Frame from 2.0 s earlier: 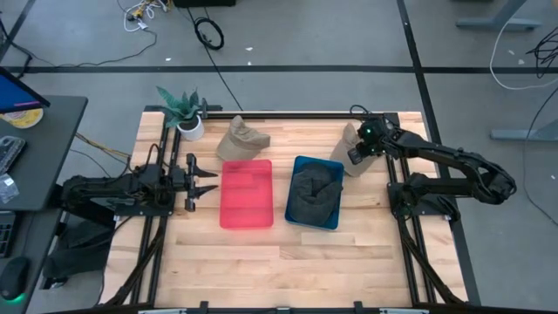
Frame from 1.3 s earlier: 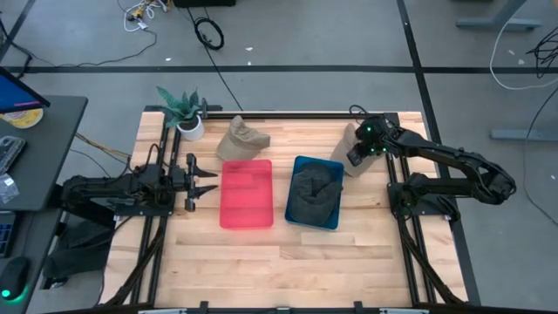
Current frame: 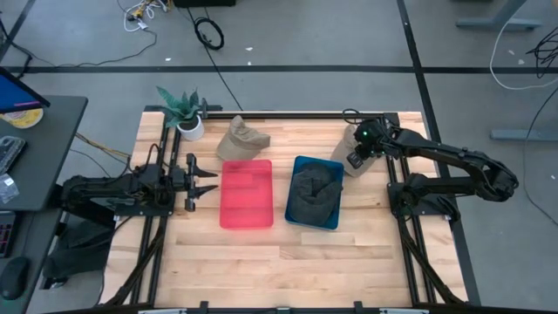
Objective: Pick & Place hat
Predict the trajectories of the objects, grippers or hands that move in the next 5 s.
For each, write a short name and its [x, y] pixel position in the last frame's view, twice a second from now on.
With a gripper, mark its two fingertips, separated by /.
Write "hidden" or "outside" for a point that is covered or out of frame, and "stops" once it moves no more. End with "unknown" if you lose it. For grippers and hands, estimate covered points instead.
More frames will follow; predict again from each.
tan baseball cap: [353, 149] [353, 149] [351, 148] [343, 140] [321, 137] [296, 149] [271, 169] [254, 183] [249, 189] [248, 192] [247, 194]
robot's right gripper: [356, 150]/[360, 147] [356, 155]/[359, 152] [357, 155]/[357, 155] [352, 147]/[352, 147] [331, 139]/[331, 139] [308, 158]/[308, 158] [285, 173]/[285, 173] [266, 185]/[266, 185] [262, 190]/[262, 190] stops

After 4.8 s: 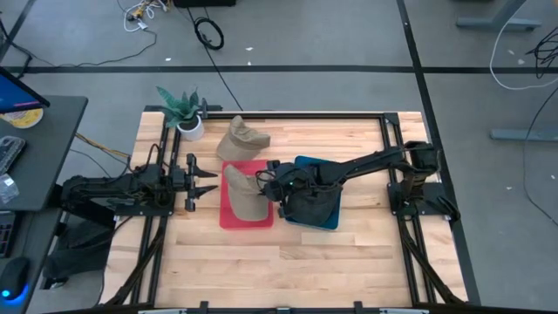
robot's right gripper: [260, 193]/[260, 193] [261, 190]/[261, 190] [261, 192]/[261, 189] [257, 182]/[257, 174] [256, 172]/[257, 164] [273, 175]/[273, 167] [311, 199]/[309, 190] [336, 194]/[335, 186] [346, 185]/[345, 176] [353, 183]/[352, 175] [352, 185]/[351, 178]

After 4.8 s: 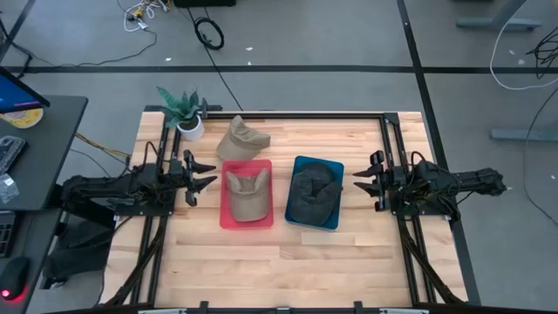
tan baseball cap: [242, 140] [242, 140] [242, 140] [242, 140] [242, 140] [242, 140] [242, 140] [240, 140] [241, 153] [243, 166] [244, 181]
robot's left gripper: [216, 168]/[217, 176] [217, 168]/[217, 177] [217, 167]/[218, 176] [216, 168]/[217, 177] [225, 162]/[227, 172] [240, 149]/[241, 159] [242, 137]/[244, 145] [242, 142]/[243, 148] [243, 129]/[243, 129] [246, 148]/[246, 149] [251, 183]/[251, 184]

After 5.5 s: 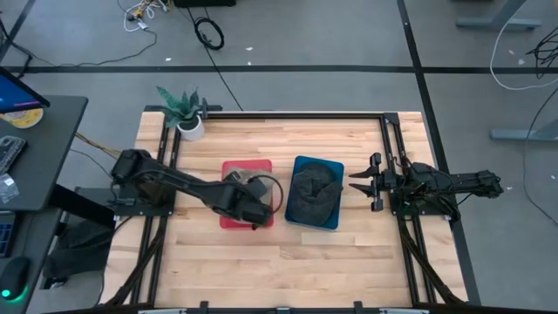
tan baseball cap: [244, 197] [243, 204] [243, 204] [245, 204] [246, 206] [246, 205] [246, 205] [248, 205] [251, 205] [255, 204] [256, 204]
robot's left gripper: [256, 194]/[256, 194] [249, 201]/[249, 201] [249, 202]/[250, 204] [253, 201]/[258, 209] [272, 188]/[276, 197] [275, 194]/[275, 195] [258, 188]/[258, 188] [259, 196]/[259, 196] [277, 194]/[278, 196] [277, 187]/[278, 189] [289, 209]/[289, 211]

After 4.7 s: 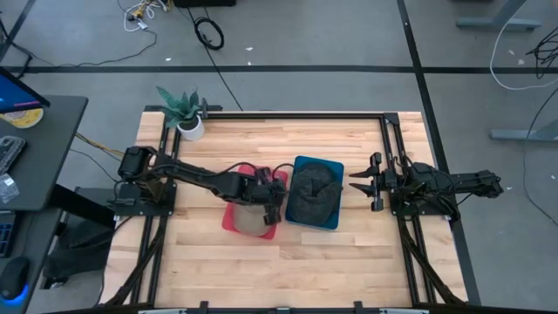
robot's left gripper: [281, 193]/[282, 196] [289, 209]/[289, 211] [287, 203]/[287, 206] [260, 192]/[260, 194] [239, 183]/[239, 185] [235, 182]/[235, 184] [219, 179]/[219, 181] [215, 177]/[215, 179] [218, 184]/[218, 186] stops

